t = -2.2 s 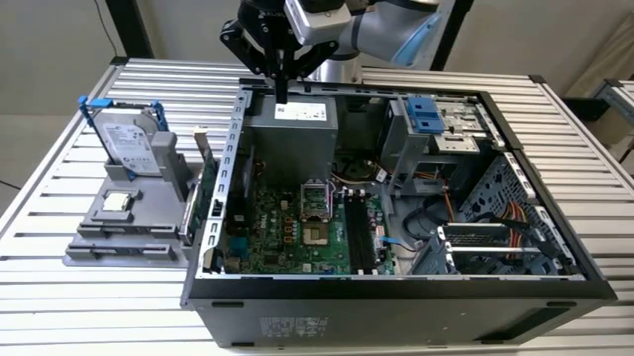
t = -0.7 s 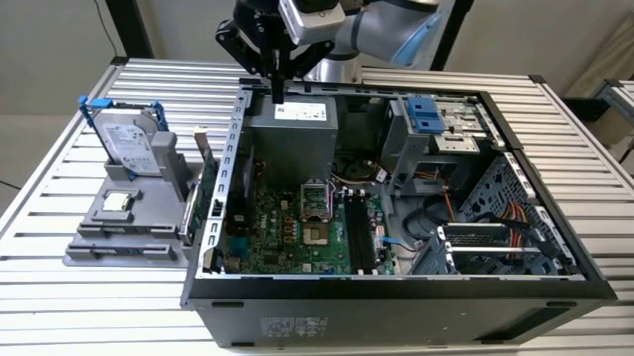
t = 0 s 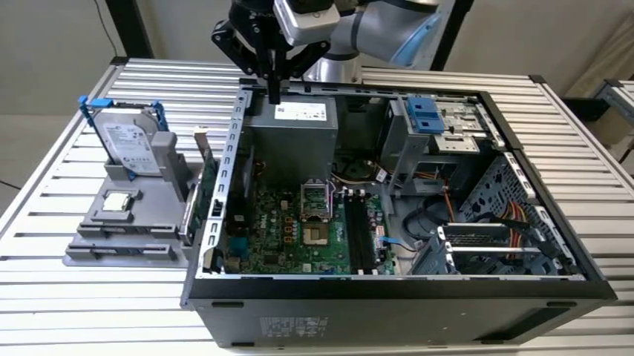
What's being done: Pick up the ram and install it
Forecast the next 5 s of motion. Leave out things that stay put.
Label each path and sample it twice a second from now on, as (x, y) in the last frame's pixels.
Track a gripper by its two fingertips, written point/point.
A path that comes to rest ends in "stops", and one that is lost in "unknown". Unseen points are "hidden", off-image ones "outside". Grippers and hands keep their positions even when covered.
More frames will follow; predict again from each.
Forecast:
gripper: (276, 100)/(276, 100) (275, 100)/(275, 100) (274, 100)/(274, 100) (273, 100)/(273, 100) (272, 100)/(272, 100) (269, 100)/(269, 100) (264, 100)/(264, 100) (260, 100)/(260, 100) (255, 99)/(255, 99) (251, 99)/(251, 99) (247, 99)/(247, 99)

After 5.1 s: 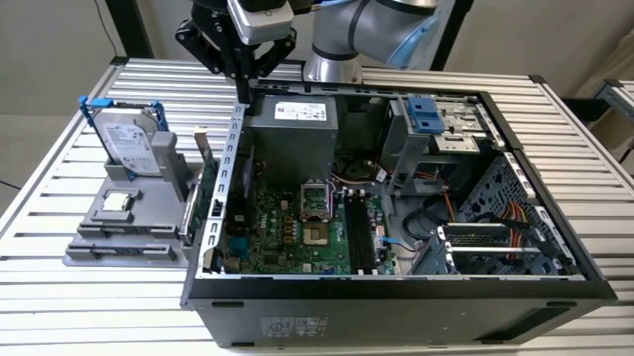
gripper: (246, 99)/(246, 99) (242, 99)/(242, 99) (238, 99)/(238, 99) (234, 99)/(234, 99) (230, 99)/(230, 99) (225, 98)/(225, 98) (219, 98)/(219, 98) (214, 98)/(214, 98) (208, 98)/(208, 98) (203, 98)/(203, 98) (197, 98)/(197, 98)

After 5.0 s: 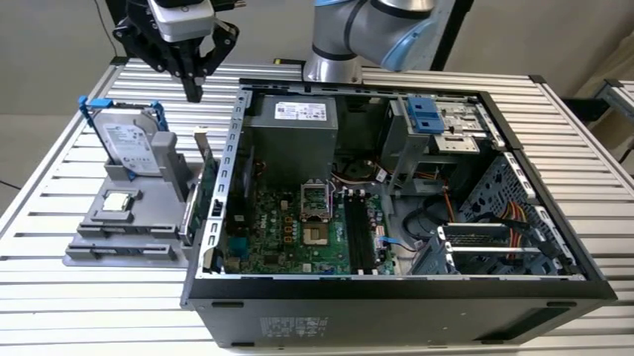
gripper: (197, 98)/(197, 98) (192, 97)/(192, 97) (187, 97)/(187, 97) (181, 97)/(181, 97) (176, 97)/(176, 97) (171, 97)/(171, 97) (165, 96)/(165, 96) (160, 96)/(160, 96) (154, 96)/(154, 96) (149, 96)/(149, 96) (144, 96)/(144, 96)

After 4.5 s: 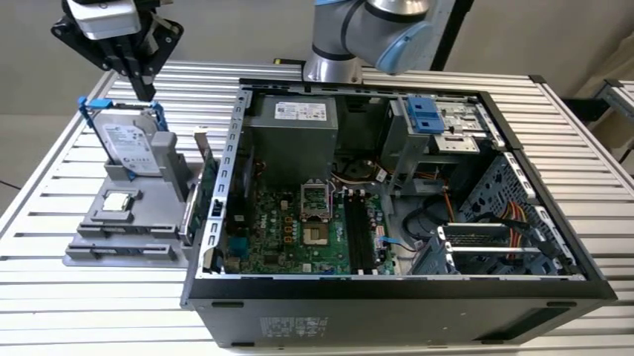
gripper: (149, 96)/(149, 96) (144, 96)/(144, 96) (139, 96)/(139, 96) (133, 95)/(133, 95) (127, 95)/(127, 95) (120, 95)/(120, 95) (113, 95)/(113, 95) (107, 95)/(107, 95) (101, 95)/(101, 95) stops

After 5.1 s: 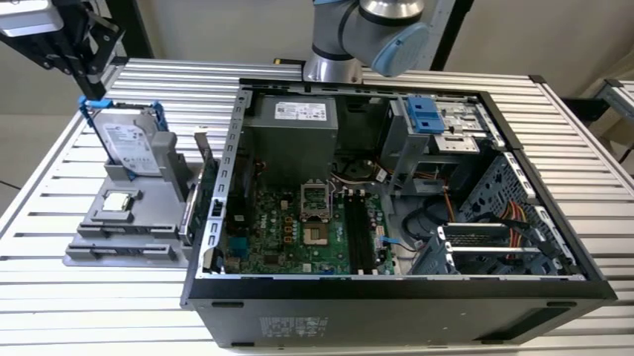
gripper: (97, 95)/(97, 95) (95, 98)/(95, 98) (93, 101)/(93, 101) (91, 105)/(91, 105) (89, 108)/(89, 108) (87, 112)/(87, 112) (85, 115)/(85, 115) (83, 119)/(83, 119) (81, 122)/(81, 122) (79, 126)/(79, 126) (77, 129)/(77, 129)

